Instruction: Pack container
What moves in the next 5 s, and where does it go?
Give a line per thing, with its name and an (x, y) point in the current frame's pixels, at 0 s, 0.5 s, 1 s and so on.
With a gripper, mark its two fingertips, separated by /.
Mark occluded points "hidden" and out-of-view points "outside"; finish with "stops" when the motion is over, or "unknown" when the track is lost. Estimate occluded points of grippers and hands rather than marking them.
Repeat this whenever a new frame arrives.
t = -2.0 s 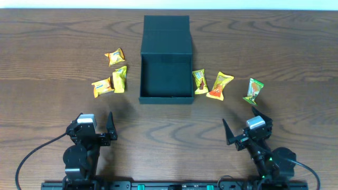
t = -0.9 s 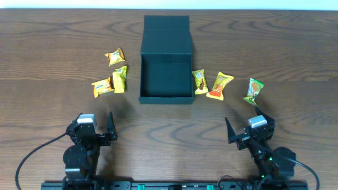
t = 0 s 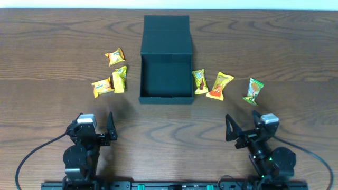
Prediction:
green snack packet: (253, 91) (253, 91) (253, 91) hidden (253, 91) (253, 91) (253, 91) (253, 91) (252, 93) (246, 87) (215, 55)
robot's right gripper: (227, 115)/(251, 112) (230, 113)/(246, 115) (223, 108)/(242, 112) (224, 89)/(246, 95) (238, 90)/(262, 100) (241, 97)/(264, 109) (240, 95)/(263, 107) (243, 94)/(260, 103) (250, 97)/(255, 100) (253, 97)/(253, 97) (229, 55)/(229, 55)

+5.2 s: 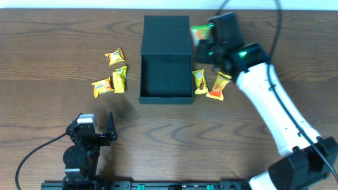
green snack packet: (202, 42) (181, 60) (180, 68) (181, 69) (181, 72) (182, 75) stops
robot's right gripper: (199, 51)/(199, 51) (180, 72)/(180, 72) (182, 73)/(182, 73) (183, 74)/(183, 74) (180, 73)/(185, 75) (173, 77)/(173, 77) (174, 85)/(174, 85) (174, 81)/(174, 81) (175, 76)/(175, 76) (179, 77)/(179, 77) (180, 77)/(180, 77)

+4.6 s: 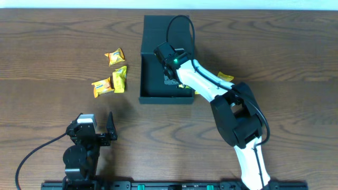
yellow and orange snack packet: (220, 86) (220, 86) (220, 86) (220, 86) (219, 86) (220, 84) (205, 74) (170, 61) (168, 76) (171, 78) (173, 79)
robot's right gripper: (179, 77)/(179, 77) (179, 75)/(179, 75) (186, 59)/(186, 59) (230, 71)/(230, 71) (218, 89)/(226, 93) (221, 89)/(221, 89) (218, 66)/(218, 66) (170, 70)/(170, 70) (170, 83)/(170, 83) (175, 84)/(175, 84) (173, 80)/(181, 81)

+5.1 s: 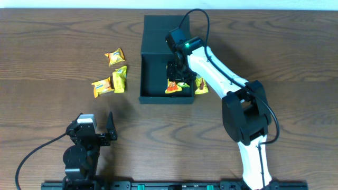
yellow snack packet with brown print: (200, 82) (200, 82) (200, 82) (200, 82) (200, 82) (200, 82) (199, 80) (201, 73) (181, 68) (163, 71) (162, 77)
robot's right gripper: (173, 80)/(181, 81) (171, 78)/(181, 80) (174, 62)/(186, 63) (219, 70)/(231, 72) (203, 90)/(213, 92) (203, 89)/(210, 90) (204, 92)/(205, 92) (205, 86)/(205, 86) (190, 48)/(190, 48) (165, 80)/(165, 80) (162, 82)/(162, 82)

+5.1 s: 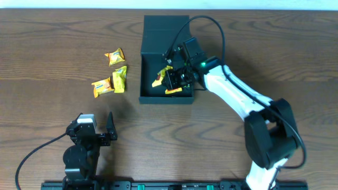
robot's left gripper: (83, 114)/(110, 113) (83, 114)/(110, 113) (83, 114)/(110, 113) (83, 114)/(110, 113) (83, 114)/(110, 113) (83, 114)/(110, 113) (83, 114)/(110, 113) (83, 114)/(110, 113) (83, 114)/(110, 113) (96, 116)/(117, 112) (110, 112)/(121, 107)
robot's right gripper: (162, 84)/(162, 84) (164, 89)/(164, 89) (160, 88)/(167, 88) (161, 75)/(161, 75) (158, 76)/(158, 76) (156, 73)/(156, 73) (157, 78)/(157, 78) (158, 75)/(158, 75) (182, 38)/(182, 38) (245, 50)/(245, 50) (243, 48)/(243, 48)

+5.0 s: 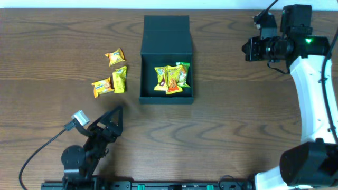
robot's left gripper: (110, 112)/(121, 107) (98, 106)/(121, 100) (98, 93)/(119, 96) (112, 89)/(127, 94) (112, 91)/(126, 94) (115, 90)/(124, 92) (116, 89)/(123, 90) (118, 90)/(119, 90) (126, 39)/(127, 40) (114, 58)/(129, 59) (111, 82)/(123, 84)

